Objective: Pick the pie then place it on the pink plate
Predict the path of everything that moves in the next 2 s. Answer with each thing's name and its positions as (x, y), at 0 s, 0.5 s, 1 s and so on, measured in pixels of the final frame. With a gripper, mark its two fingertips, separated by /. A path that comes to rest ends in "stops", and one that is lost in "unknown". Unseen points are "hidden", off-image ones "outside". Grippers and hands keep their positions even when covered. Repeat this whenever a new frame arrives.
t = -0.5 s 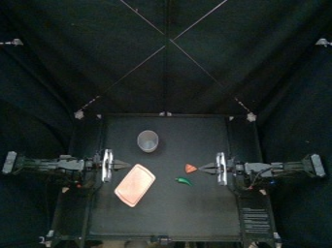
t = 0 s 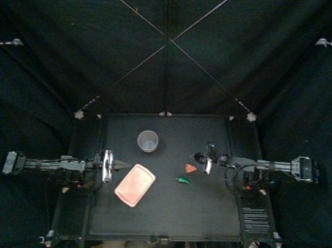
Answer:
right gripper: (189, 157)/(190, 156) (189, 163)/(191, 157) (188, 170)/(192, 158) (187, 174)/(189, 163) (188, 174)/(190, 165)

